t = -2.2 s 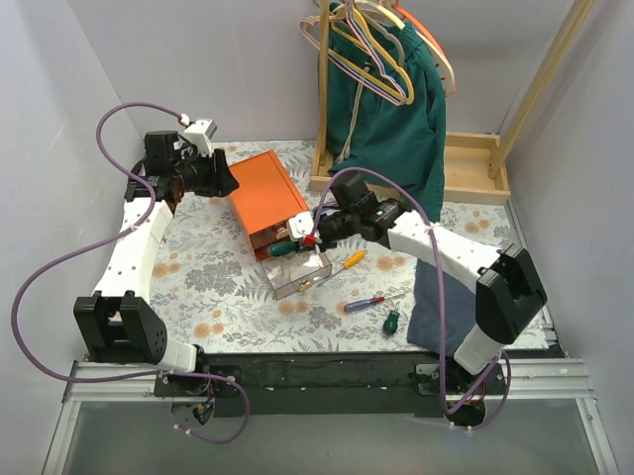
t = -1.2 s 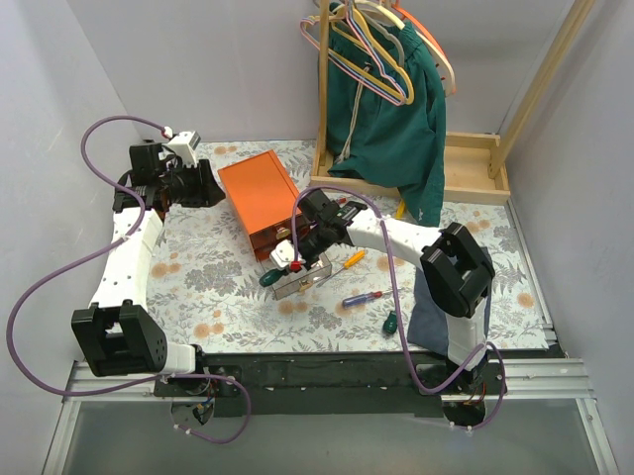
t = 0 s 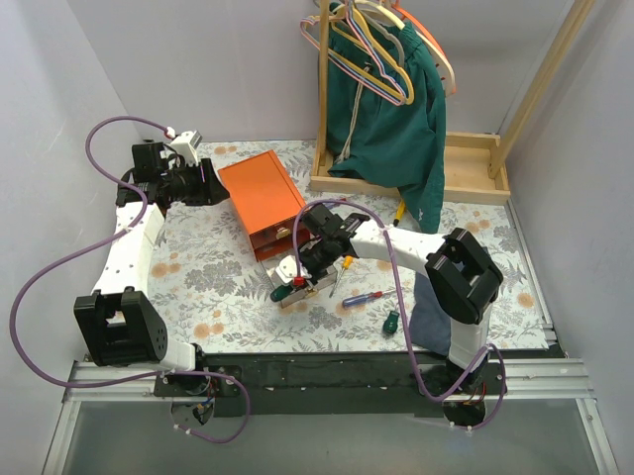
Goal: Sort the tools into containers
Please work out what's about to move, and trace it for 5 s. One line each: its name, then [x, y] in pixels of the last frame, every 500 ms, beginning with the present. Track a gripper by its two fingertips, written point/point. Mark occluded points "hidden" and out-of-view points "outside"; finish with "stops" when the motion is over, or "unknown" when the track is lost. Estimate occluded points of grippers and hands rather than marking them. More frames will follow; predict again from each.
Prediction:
slim orange-handled screwdriver: [343, 272] [343, 273] [344, 270] [345, 267] [345, 267] [345, 267] [346, 268] [348, 269] hidden [304, 258] [304, 266]
robot's left gripper: [216, 193]/[229, 193] [217, 193]/[230, 193] [217, 195]/[230, 195] [217, 195]/[230, 194] [223, 188]/[234, 187] [224, 191]/[236, 192] [221, 202]/[234, 203] [221, 200]/[234, 200] [225, 189]/[237, 188] [205, 186]/[219, 186] [194, 187]/[208, 186]
robot's right gripper: [293, 288]/[290, 283] [295, 286]/[291, 282] [291, 274]/[286, 270] [297, 272]/[289, 266] [307, 258]/[294, 238] [358, 259]/[344, 243] [357, 260]/[344, 250] [367, 273]/[366, 271] [354, 245]/[353, 242] [316, 269]/[316, 267] [314, 270]/[317, 262]

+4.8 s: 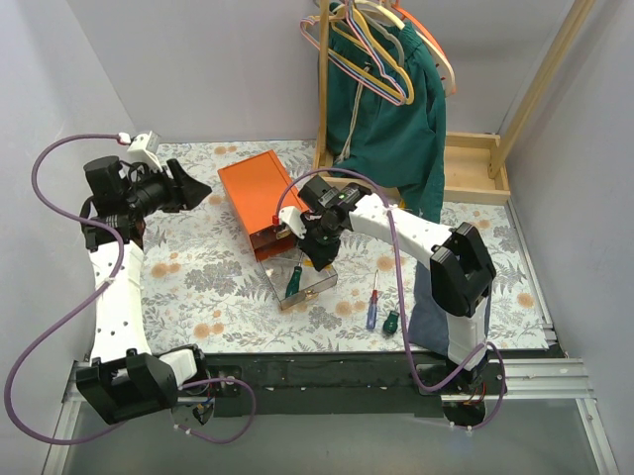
slim orange-handled screwdriver: [303, 263] [306, 272] [306, 272] [306, 272] [306, 272] [306, 272] [306, 272] [306, 277] stops
blue and red screwdriver: [372, 304] [371, 304] [372, 304] [373, 304] hidden [315, 248] [293, 246] [282, 260] stops
stubby green screwdriver: [391, 322] [391, 322] [391, 322] [391, 322] [391, 322] [391, 322] [391, 322] [391, 322] hidden hidden [293, 253]
robot's right gripper: [318, 267]/[318, 265] [322, 270]/[323, 256] [386, 315]/[376, 302] [377, 306]/[367, 298] [357, 278]/[356, 278] [305, 243]/[305, 242] [288, 243]/[288, 242] [318, 263]/[315, 245] [404, 328]/[386, 314] [388, 320]/[385, 319] [307, 253]/[304, 247]

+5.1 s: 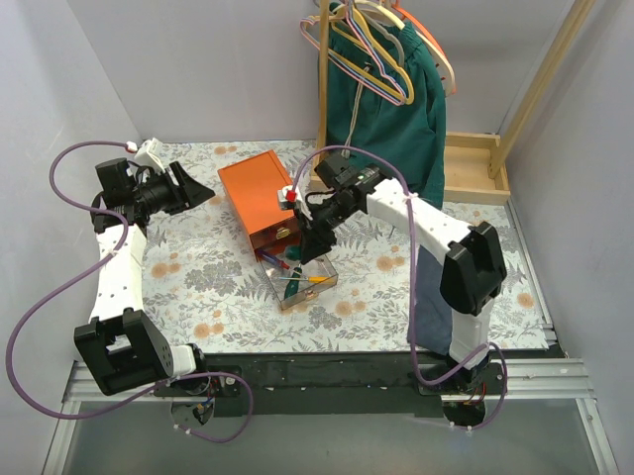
blue and red screwdriver: hidden hidden hidden [332, 209] [332, 218] [353, 237] [338, 233] [307, 247] [293, 261] stops
robot's left gripper: [201, 195]/[213, 191] [200, 195]/[212, 191] [201, 202]/[213, 198] [197, 222]/[211, 219] [194, 223]/[207, 219] [196, 214]/[209, 209] [196, 202]/[208, 198] [195, 208]/[208, 205] [196, 213]/[209, 209] stops
robot's right gripper: [300, 260]/[299, 254] [322, 231]/[322, 209] [349, 213]/[344, 190] [342, 223]/[334, 199] [343, 231]/[338, 219] [357, 241]/[358, 239] [343, 245]/[344, 242] [313, 256]/[315, 254] [330, 253]/[335, 239] [402, 246]/[391, 227] [407, 233]/[392, 218]

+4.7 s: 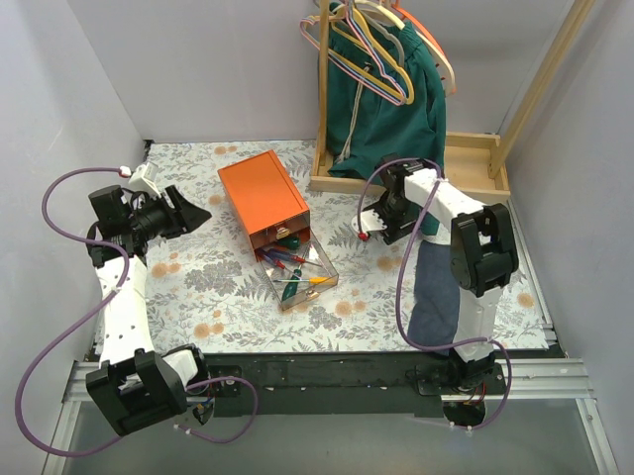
long green-handled screwdriver: [295, 276] [295, 276] [295, 276] [295, 276] [295, 276] [295, 276] [291, 270] [286, 264] hidden hidden hidden
slim orange-handled screwdriver: [306, 280] [306, 280] [306, 280] [306, 280] [306, 280] [306, 280] [302, 273] [298, 267] hidden hidden hidden
yellow-handled screwdriver: hidden hidden [346, 239] [325, 257] [308, 261] [299, 262] [295, 256] [291, 250] hidden hidden hidden
clear plastic drawer: [298, 273] [298, 273] [298, 273] [298, 273] [298, 273] [298, 273] [294, 267] [285, 252] [275, 232] stops
robot's left gripper: [197, 216]/[209, 212] [193, 218]/[205, 213] [193, 216]/[205, 211] [194, 215]/[205, 209] [195, 214]/[207, 210] [230, 186]/[235, 186] [245, 195]/[247, 195] [251, 204]/[252, 204] [262, 205]/[263, 205] [260, 200]/[263, 201] [235, 185]/[262, 192]
robot's right gripper: [405, 235]/[391, 218] [404, 223]/[395, 215] [370, 241]/[367, 237] [322, 252]/[321, 249] [307, 269]/[308, 255] [341, 295]/[341, 295] [332, 285]/[332, 285] [311, 262]/[311, 262] [301, 234]/[301, 234] [309, 222]/[309, 222] [334, 255]/[348, 230]

